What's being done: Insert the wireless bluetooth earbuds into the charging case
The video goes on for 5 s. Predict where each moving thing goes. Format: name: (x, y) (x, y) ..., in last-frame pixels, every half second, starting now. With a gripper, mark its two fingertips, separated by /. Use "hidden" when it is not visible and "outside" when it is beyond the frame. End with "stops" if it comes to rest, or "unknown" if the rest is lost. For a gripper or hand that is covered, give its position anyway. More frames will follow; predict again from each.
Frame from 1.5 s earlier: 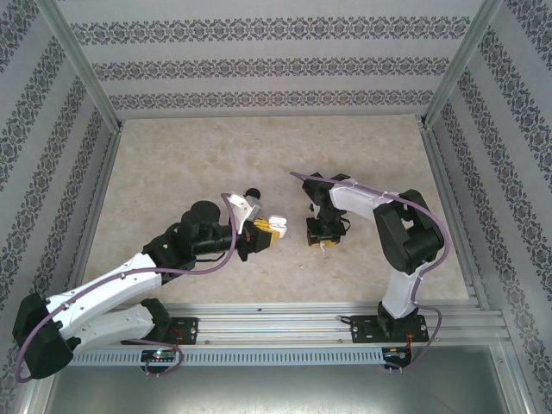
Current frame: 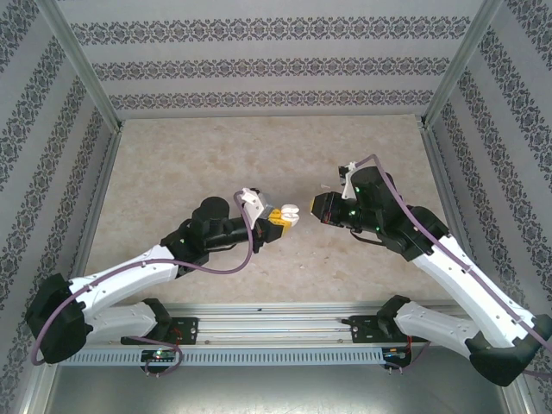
white charging case: (289, 215) (289, 208) (288, 201) (288, 198) (288, 198) (288, 198) (289, 198) (289, 198) (289, 198) (290, 200) hidden
robot's left gripper: (287, 219)/(288, 221) (290, 205)/(290, 206) (288, 203)/(289, 205) (288, 202)/(289, 204) (289, 203)/(290, 204) (289, 203)/(290, 204) (289, 203)/(290, 205) (288, 203)/(289, 205) (288, 204)/(289, 205) (289, 205)/(290, 206) (290, 208)/(291, 210)
robot's right gripper: (313, 205)/(315, 205) (304, 196)/(305, 197) (295, 192)/(297, 192) (294, 193)/(295, 194) (293, 193)/(295, 194) (293, 195)/(296, 197) (290, 194)/(300, 199) (298, 194)/(309, 199) (294, 197)/(306, 200) (287, 198)/(299, 200) (287, 200)/(295, 200)

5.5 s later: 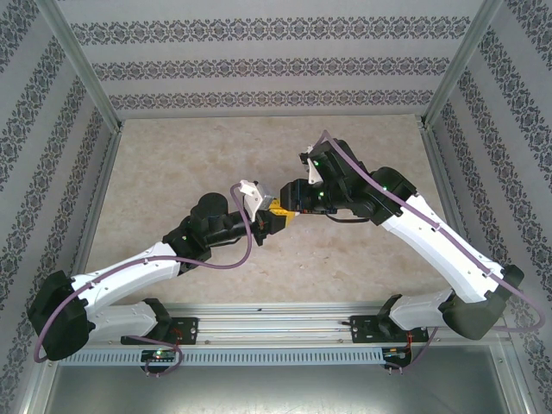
white charging case: hidden hidden (292, 207) (289, 209) (285, 213) (282, 217) (281, 219) (281, 220) (282, 221) (280, 224) (279, 225)
white earbud: hidden hidden (296, 210) (294, 211) (290, 215) (286, 220) (285, 222) (286, 223) (286, 223) stops
robot's left gripper: (291, 209)/(291, 210) (291, 209)/(292, 211) (289, 211)/(290, 212) (289, 212)/(290, 213) (286, 216)/(287, 218) (278, 223)/(279, 224) (281, 223)/(282, 224) (281, 224)/(282, 225) (280, 224)/(280, 226) (277, 228)/(278, 230) (277, 229)/(278, 230)
robot's right gripper: (282, 201)/(294, 202) (280, 201)/(295, 202) (304, 186)/(318, 189) (325, 186)/(339, 190) (316, 182)/(331, 182) (315, 176)/(329, 171) (318, 186)/(327, 183) (323, 190)/(329, 188) (324, 207)/(326, 206) (316, 246)/(320, 245) (313, 241)/(324, 241)

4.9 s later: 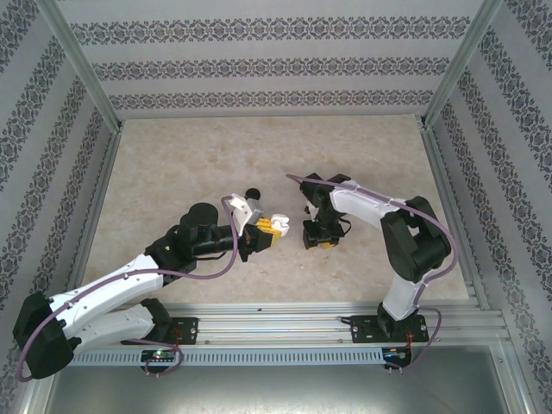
white charging case: (279, 225) (279, 225) (280, 225) (281, 226) (281, 226) (282, 227) (284, 227) (297, 217) (300, 213) (298, 212) (296, 211)
white earbud: (284, 227) (284, 227) (285, 227) (285, 228) (285, 228) (286, 229) (288, 229) (301, 219) (304, 216) (302, 215) (299, 215)
white earbud: hidden (317, 240) (317, 240) (317, 241) (317, 241) (320, 242) (322, 227) hidden hidden hidden (301, 210)
robot's left gripper: (277, 229)/(278, 230) (278, 228)/(278, 229) (278, 228)/(278, 230) (278, 229)/(279, 231) (279, 230)/(280, 231) (280, 230)/(280, 232) (281, 230)/(282, 231) (294, 220)/(295, 222) (297, 216)/(298, 218) stops
robot's right gripper: (312, 248)/(323, 247) (311, 237)/(325, 239) (311, 237)/(323, 240) (313, 240)/(323, 243) (314, 240)/(323, 243) (317, 241)/(322, 242) (314, 222)/(318, 223) (318, 207)/(322, 208) (320, 210)/(323, 210) (307, 209)/(309, 209) (304, 207)/(306, 207)

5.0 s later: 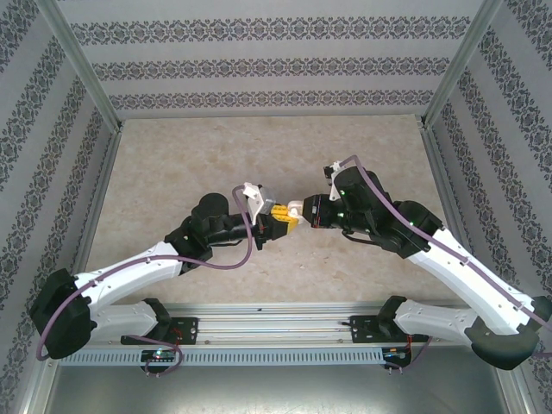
white earbud: (301, 210) (294, 212) (294, 213) (293, 213) (291, 213) (289, 214) (289, 213) (292, 214) (296, 214) (298, 215) hidden
robot's right gripper: (304, 207)/(306, 207) (297, 209)/(300, 210) (300, 212)/(303, 212) (298, 214)/(303, 214) (294, 213)/(303, 214) (293, 214)/(304, 215) (293, 211)/(306, 212) (303, 203)/(314, 205) (302, 199)/(309, 202) (299, 203)/(305, 206) (303, 204)/(308, 207)

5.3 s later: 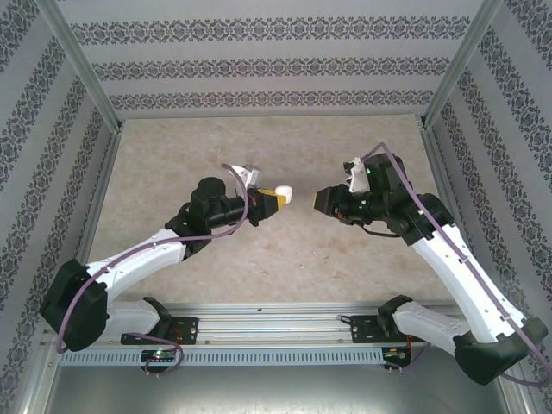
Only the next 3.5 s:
white charging case: (283, 194) (258, 215) (274, 205) (288, 194) stops
robot's left gripper: (281, 196)/(282, 197) (256, 217)/(257, 217) (269, 215)/(270, 215) (286, 195)/(289, 195) (284, 191)/(291, 191) (251, 155)/(274, 162) (186, 181)/(215, 187) (168, 193)/(198, 196)
robot's right gripper: (313, 204)/(321, 208) (319, 200)/(329, 205) (331, 204)/(343, 209) (351, 202)/(364, 208) (356, 200)/(371, 205) (373, 193)/(403, 203) (374, 204)/(404, 211) (367, 198)/(397, 203)

